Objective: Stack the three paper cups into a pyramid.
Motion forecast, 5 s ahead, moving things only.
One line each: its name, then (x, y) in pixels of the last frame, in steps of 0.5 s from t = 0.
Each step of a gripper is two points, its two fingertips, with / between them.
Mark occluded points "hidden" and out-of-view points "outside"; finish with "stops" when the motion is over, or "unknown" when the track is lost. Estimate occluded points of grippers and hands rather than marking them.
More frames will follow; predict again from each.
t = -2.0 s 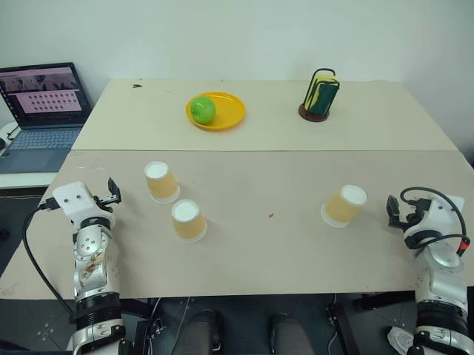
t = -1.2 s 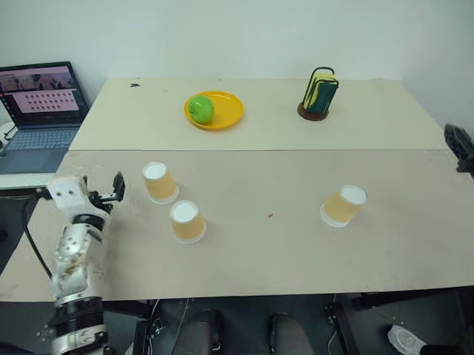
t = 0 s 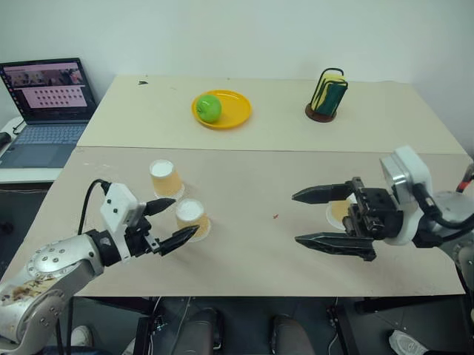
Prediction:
tan and white paper cup: (193, 220) (193, 220) (193, 220) (218, 212) (243, 204) (264, 206) (269, 206) (274, 206) stops
left gripper: (176, 200)/(200, 226) (173, 204)/(196, 226) (184, 201)/(207, 224) (212, 194)/(232, 216) (240, 188)/(257, 209) (260, 188)/(276, 211) (262, 184)/(277, 210) (265, 180)/(277, 210) (244, 178)/(258, 205) (207, 175)/(228, 191) (170, 171)/(199, 177)
right gripper: (292, 197)/(295, 238) (290, 194)/(291, 233) (298, 197)/(290, 236) (300, 197)/(292, 235) (303, 197)/(293, 234) (309, 194)/(298, 231) (312, 191)/(300, 229) (316, 188)/(301, 226) (314, 187)/(301, 225) (311, 189)/(299, 226) (307, 190)/(297, 227)

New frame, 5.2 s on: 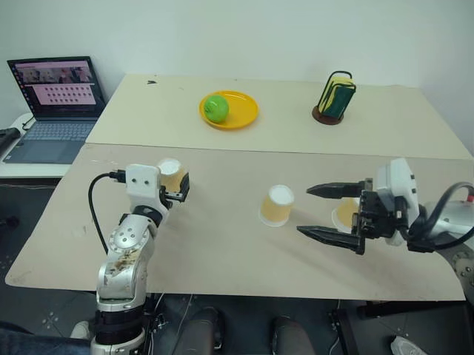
left gripper: (155, 170)/(187, 172) (155, 164)/(188, 166) (162, 158)/(187, 160) (168, 153)/(181, 155) (159, 153)/(179, 156) (143, 149)/(177, 153) (145, 141)/(180, 147) (152, 153)/(186, 160) (156, 158)/(188, 164) (162, 153)/(194, 160) (166, 153)/(192, 158)

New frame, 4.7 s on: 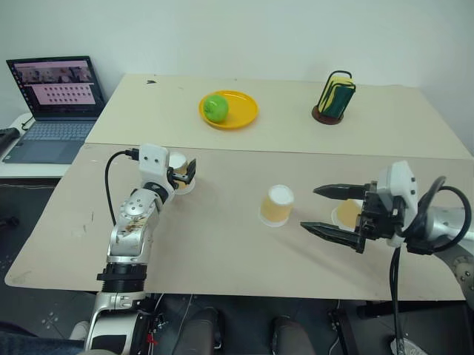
tan and white paper cup: (179, 174) (179, 174) (200, 161) (245, 207) (241, 209) (241, 208) (243, 205) (243, 204) (243, 204) stops
left gripper: (164, 152)/(196, 158) (167, 154)/(190, 158) (189, 137)/(212, 146) (251, 181)/(263, 203) (250, 186)/(259, 208) (251, 186)/(259, 210) (252, 183)/(261, 210) (249, 182)/(258, 212) (230, 185)/(240, 216) (211, 188)/(221, 220) (226, 188)/(235, 226)
right gripper: (313, 191)/(300, 223) (313, 190)/(300, 223) (313, 189)/(301, 222) (320, 189)/(304, 220) (325, 189)/(308, 221) (329, 188)/(311, 220) (330, 189)/(311, 221) (332, 189)/(313, 221) (338, 189)/(318, 220) (343, 189)/(324, 219) (384, 184)/(361, 208)

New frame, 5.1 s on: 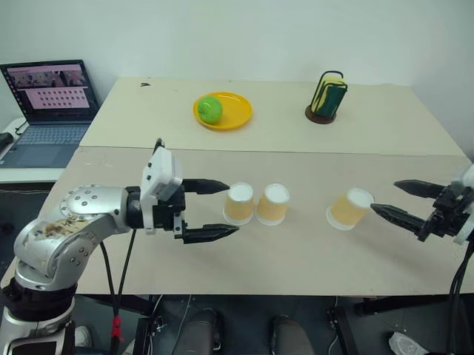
tan and white paper cup: (349, 209) (349, 209) (349, 209) (349, 209) (348, 207) (349, 206) (338, 190) (289, 187) (274, 186) (268, 183) (262, 181)
right gripper: (393, 183)/(370, 205) (366, 191)/(347, 212) (363, 183)/(344, 203) (373, 183)/(352, 202) (362, 186)/(343, 203) (359, 186)/(339, 200) (350, 167)/(328, 186) (289, 163)/(283, 192) (270, 163)/(269, 192) (263, 161)/(262, 188) (256, 160)/(255, 186)

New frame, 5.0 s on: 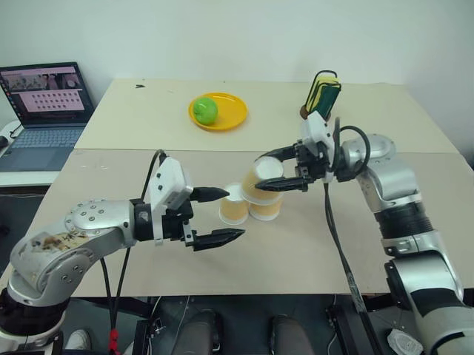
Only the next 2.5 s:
left gripper: (230, 194)/(245, 231) (230, 194)/(245, 232) (230, 195)/(245, 232) (230, 195)/(245, 233) (182, 187)/(203, 211) (106, 174)/(136, 175)
right gripper: (256, 160)/(255, 186) (260, 164)/(257, 194) (267, 169)/(263, 200) (298, 174)/(292, 202) (341, 181)/(324, 196) (376, 190)/(347, 190)

